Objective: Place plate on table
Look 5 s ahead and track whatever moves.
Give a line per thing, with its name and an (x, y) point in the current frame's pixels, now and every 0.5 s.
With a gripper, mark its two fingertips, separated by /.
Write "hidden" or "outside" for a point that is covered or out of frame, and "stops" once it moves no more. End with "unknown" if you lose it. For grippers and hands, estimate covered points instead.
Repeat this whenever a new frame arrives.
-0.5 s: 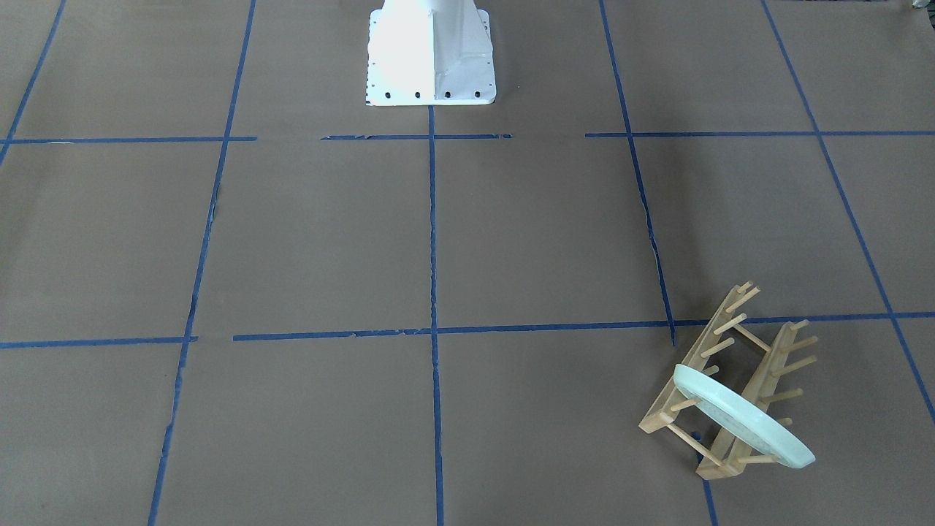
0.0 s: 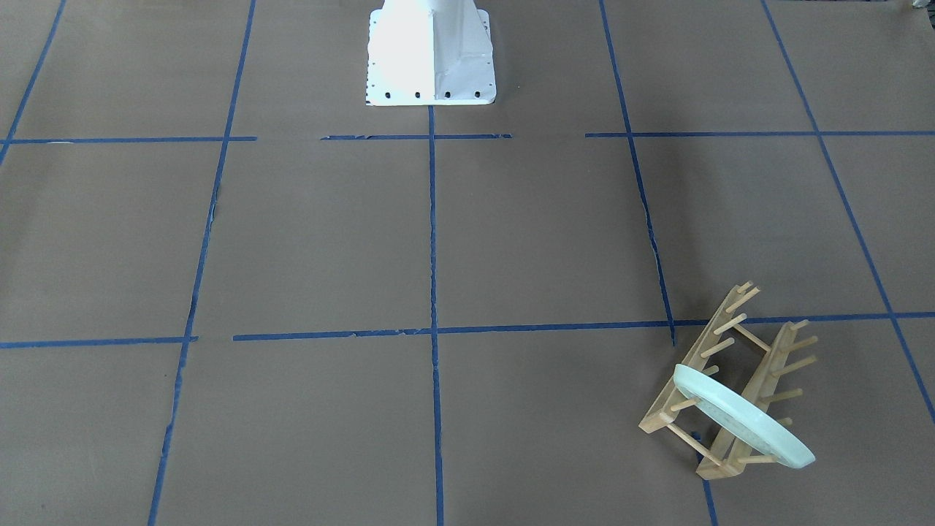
robot's left gripper: outside outside outside outside outside/(908, 290) (908, 365)/(887, 371) (822, 402)/(825, 426) (779, 406)/(782, 434) (775, 425)/(777, 445) (770, 440)/(770, 441) (791, 442)/(792, 444)

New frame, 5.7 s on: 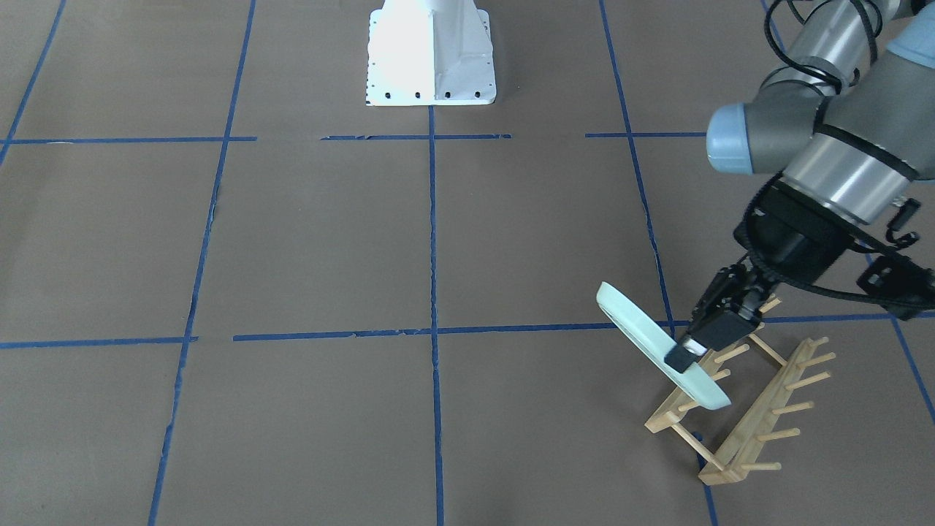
pale green plate: (662, 346) (556, 254) (550, 240) (550, 232) (549, 224) stops
robot's left gripper: (678, 367)/(677, 368) (534, 282)/(533, 283) (519, 258)/(518, 259) (521, 253)/(516, 258) (553, 220)/(508, 243) (709, 234)/(649, 243) outside/(912, 225) outside outside outside outside

